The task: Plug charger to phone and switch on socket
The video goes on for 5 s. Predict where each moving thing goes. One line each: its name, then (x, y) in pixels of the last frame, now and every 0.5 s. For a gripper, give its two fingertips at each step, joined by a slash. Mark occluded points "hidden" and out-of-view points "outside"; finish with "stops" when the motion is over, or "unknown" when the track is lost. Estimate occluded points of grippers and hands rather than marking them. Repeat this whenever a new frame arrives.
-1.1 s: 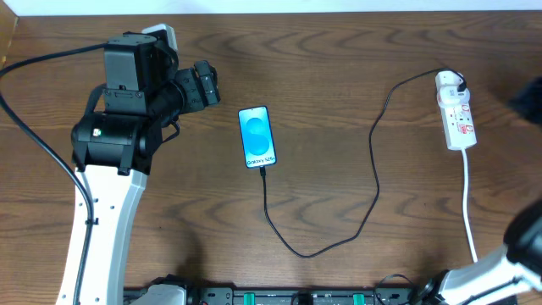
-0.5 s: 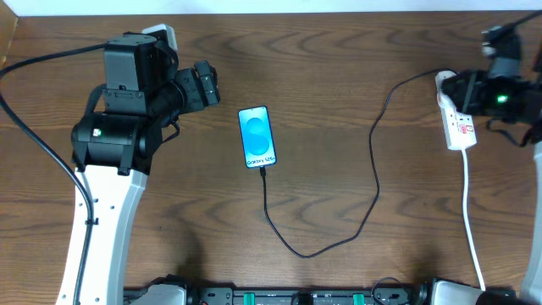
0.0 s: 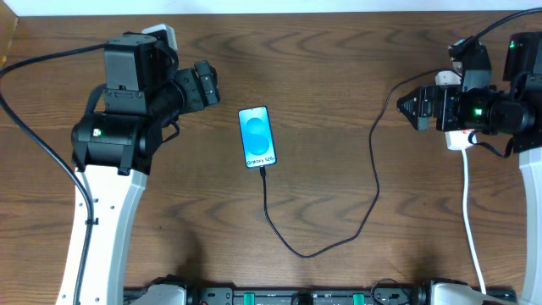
robot's left gripper: (174, 79)/(217, 72) (174, 79)/(217, 72) (174, 79)/(217, 72) (174, 79)/(217, 72) (174, 79)/(217, 72) (174, 79)/(217, 72) (174, 79)/(217, 72) (174, 79)/(217, 72) (168, 83)/(212, 75) (132, 117)/(177, 106) (138, 155)/(180, 147)
robot's right gripper: (404, 104)/(446, 101) (409, 104)/(453, 102) (421, 92)/(470, 88) (427, 139)/(480, 137) (414, 160)/(464, 157) (404, 170)/(452, 167) stops

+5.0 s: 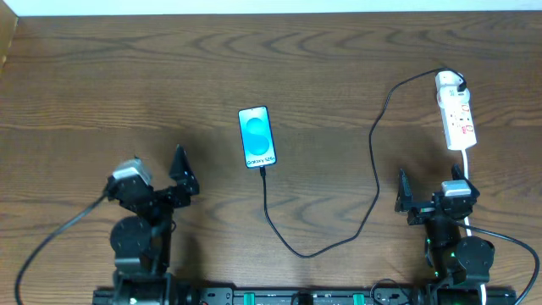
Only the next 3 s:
robot's left gripper: (139, 156)/(181, 149) (144, 171)/(184, 164) (147, 175)/(186, 169) stops

